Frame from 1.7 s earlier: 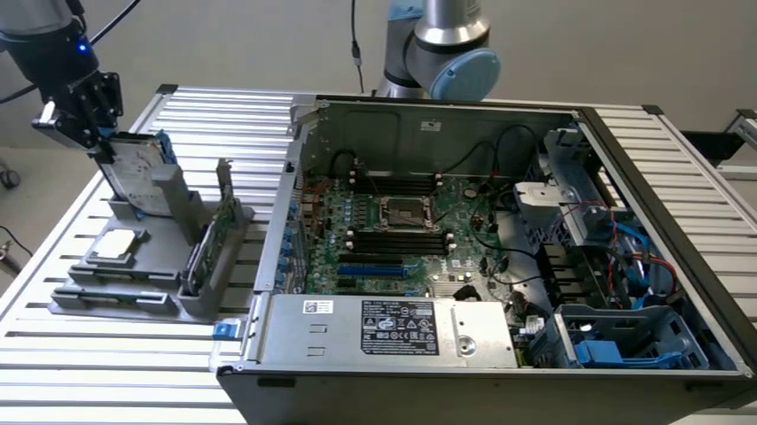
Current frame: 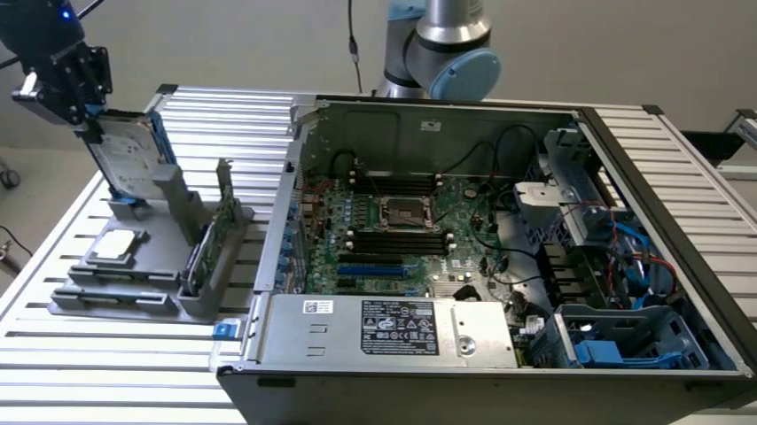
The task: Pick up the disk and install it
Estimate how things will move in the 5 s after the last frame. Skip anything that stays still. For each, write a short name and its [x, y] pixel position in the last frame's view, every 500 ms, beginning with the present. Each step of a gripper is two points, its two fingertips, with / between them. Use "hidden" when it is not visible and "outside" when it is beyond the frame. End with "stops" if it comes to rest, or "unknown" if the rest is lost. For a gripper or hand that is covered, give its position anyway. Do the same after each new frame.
hard disk in blue caddy: [135, 157] [130, 144] [127, 131] [125, 118] [134, 103] [143, 89] [154, 72] [166, 57] [181, 42] [199, 40] [216, 38]
gripper: [108, 136]/[99, 146] [101, 122]/[91, 132] [93, 108]/[83, 118] [92, 95]/[82, 105] [101, 79]/[91, 89] [110, 63]/[99, 72] [120, 46]/[109, 55] [130, 27]/[119, 36] [142, 6]/[131, 14] outside/[148, 3] outside/[170, 5]

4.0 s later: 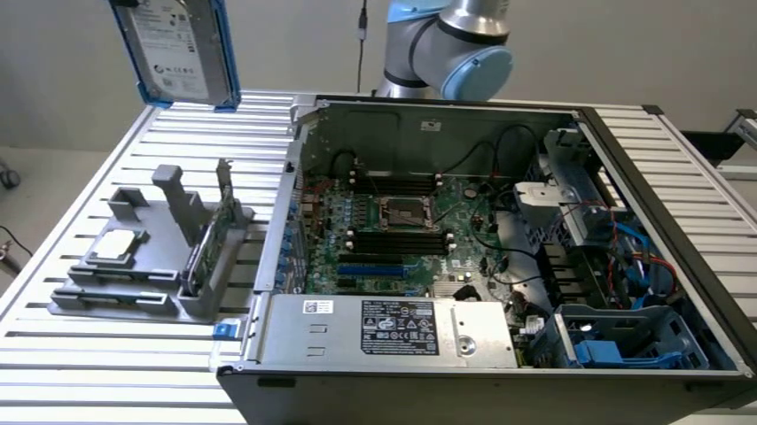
hard disk in blue caddy: [181, 42] [199, 40] [216, 38] [235, 40] [255, 45] [276, 51] [297, 58] [318, 64] [338, 71] [357, 79] [374, 89]
gripper: [142, 6]/[131, 14] outside/[148, 3] outside/[170, 5] [200, 1]/[191, 10] [221, 6]/[213, 15] [242, 13]/[235, 23] [263, 20]/[257, 30] [284, 28]/[279, 39] [305, 37]/[300, 48] [324, 46]/[321, 57] [344, 54]/[341, 66]

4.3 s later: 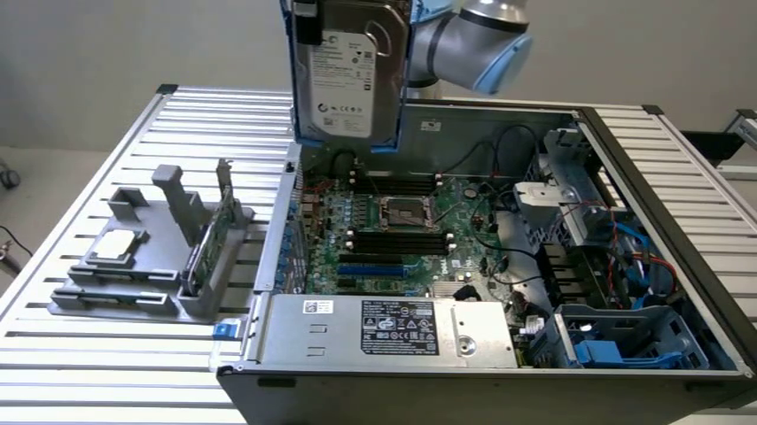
hard disk in blue caddy: [350, 76] [367, 85] [384, 95] [402, 104] [419, 114] [438, 126] [458, 138] [483, 147] [507, 157] [531, 168] [554, 181]
gripper: [317, 42]/[312, 53] [337, 51]/[333, 63] [356, 60]/[353, 72] [371, 72]/[369, 85] [382, 85]/[381, 99] [395, 99]/[394, 114] [416, 113]/[417, 128] [438, 122]/[440, 138] [464, 130]/[467, 147] [488, 139]/[492, 157] [507, 151]/[512, 170]

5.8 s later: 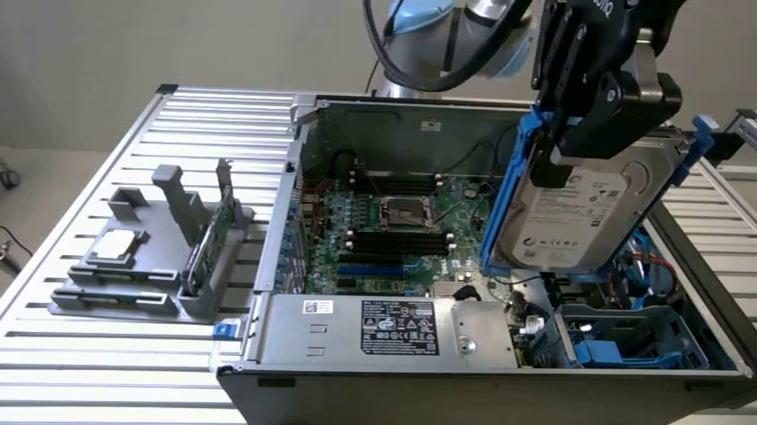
hard disk in blue caddy: [589, 203] [608, 218] [626, 229] [644, 235] [662, 242] [679, 247] [691, 248] stops
gripper: [536, 173]/[543, 194] [555, 188]/[563, 211] [576, 202]/[586, 227] [603, 212]/[615, 238] [634, 216]/[648, 242] [666, 216]/[682, 242] stops

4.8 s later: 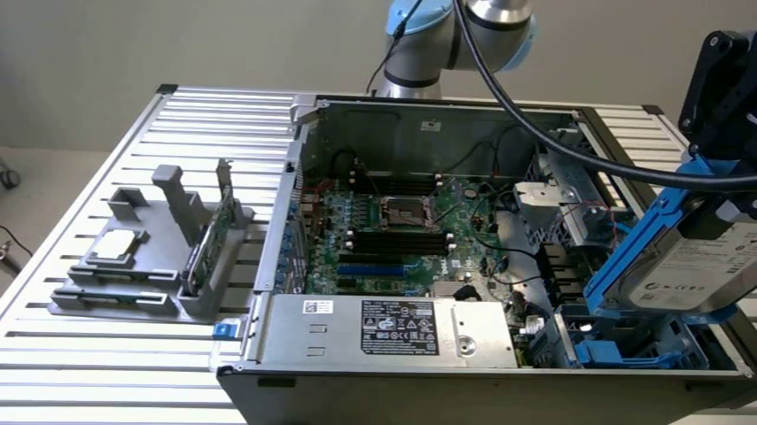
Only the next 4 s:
hard disk in blue caddy: [690, 248] [684, 248] [679, 250] [674, 254] [669, 258] [666, 261] [666, 265] [667, 269] [664, 272]
gripper: [674, 217]/[690, 244] [667, 218]/[684, 244] [663, 219]/[680, 245] [656, 224]/[672, 251] [651, 229]/[666, 255] [649, 233]/[664, 260] [651, 237]/[666, 264] [651, 241]/[666, 269] [650, 245]/[664, 272]

